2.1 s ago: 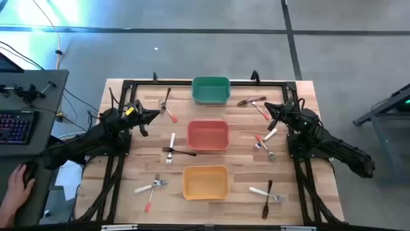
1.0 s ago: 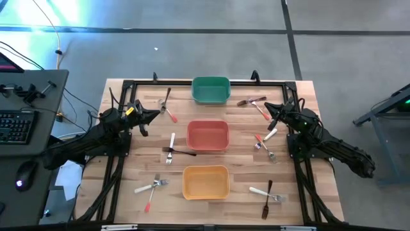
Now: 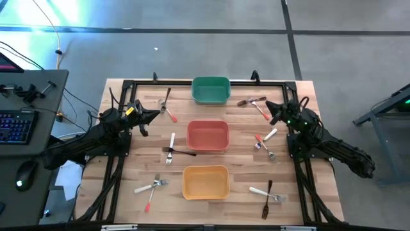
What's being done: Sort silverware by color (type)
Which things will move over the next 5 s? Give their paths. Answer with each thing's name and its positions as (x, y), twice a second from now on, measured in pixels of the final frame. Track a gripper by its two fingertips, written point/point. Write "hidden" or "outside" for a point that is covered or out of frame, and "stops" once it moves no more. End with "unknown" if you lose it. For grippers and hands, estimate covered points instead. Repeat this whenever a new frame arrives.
robot's right gripper: (266, 102)/(266, 102) (272, 102)/(272, 102) (259, 115)/(259, 115) (246, 124)/(246, 124) (244, 142)/(244, 142) (253, 156)/(253, 156) (262, 151)/(267, 148) (268, 151)/(273, 147) (268, 153)/(271, 151) (268, 153)/(268, 153) (252, 148)/(252, 148)

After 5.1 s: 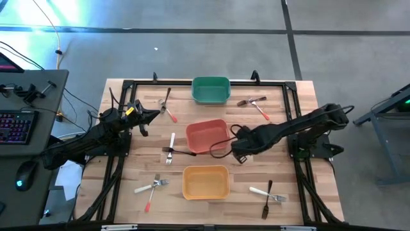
robot's right gripper: (247, 146)/(247, 146) (216, 142)/(216, 142) (209, 135)/(209, 135) (211, 135)/(211, 135) (213, 134)/(215, 132) (216, 128)/(217, 126) (225, 142)/(225, 142) (243, 167)/(243, 167) (254, 182)/(257, 176) (259, 196)/(263, 190) (258, 197)/(261, 191)

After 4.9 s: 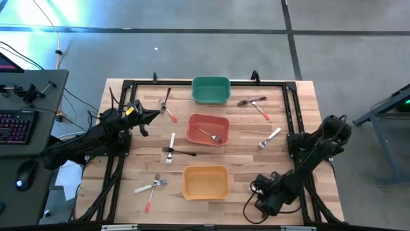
white-handled fork: (267, 194) (267, 194) hidden (256, 189) hidden hidden hidden (155, 112) stops
robot's right gripper: (259, 197)/(262, 191) (259, 192)/(260, 191) (259, 188)/(259, 187) (256, 188)/(256, 187) (232, 176)/(232, 176) (202, 170)/(202, 170) (204, 174)/(204, 174) (206, 176)/(206, 176) (218, 162)/(218, 162) (226, 148)/(226, 148) (225, 147)/(225, 147)

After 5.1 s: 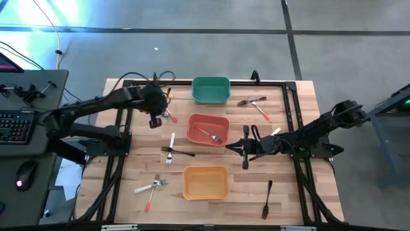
white-handled fork: (155, 112) (155, 112) (156, 111) (156, 112) (151, 121) (154, 132) stops
robot's left gripper: (162, 112)/(162, 112) (157, 106)/(157, 108) (157, 108)/(157, 112) (156, 113)/(156, 115) (151, 121)/(151, 122) (152, 132)/(152, 132) (161, 133)/(161, 136) (161, 126)/(162, 131) (158, 127)/(158, 131) (160, 126)/(160, 130) (158, 130)/(159, 134)

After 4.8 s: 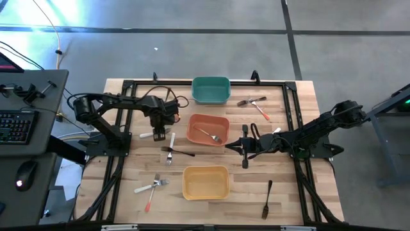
white-handled fork: (154, 133) (154, 132) (155, 132) (159, 136) (172, 147) (190, 163) (205, 176) (206, 179) stops
robot's left gripper: (160, 128)/(160, 132) (158, 129)/(158, 133) (159, 132)/(159, 132) (160, 134)/(161, 134) (171, 147)/(171, 147) (191, 170)/(191, 170) (208, 179)/(208, 179) (213, 175)/(213, 175) (211, 172)/(211, 173) (189, 167)/(189, 167) (159, 155)/(159, 156)

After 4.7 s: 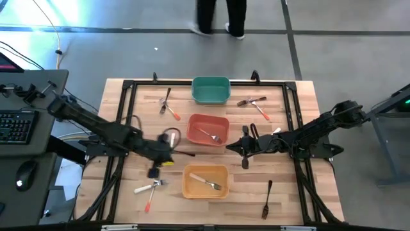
black fork: (177, 151) (177, 151) (177, 151) (177, 151) (177, 151) (177, 151) (174, 150) (178, 146) (194, 125) (209, 98) (211, 88)
robot's left gripper: (172, 162)/(172, 162) (161, 155)/(161, 158) (167, 147)/(166, 155) (168, 145)/(167, 153) (167, 147)/(166, 152) (166, 148)/(165, 151) (163, 146)/(162, 150) (166, 144)/(166, 147) (181, 121)/(181, 125) (199, 95)/(199, 99) (198, 89)/(199, 92)

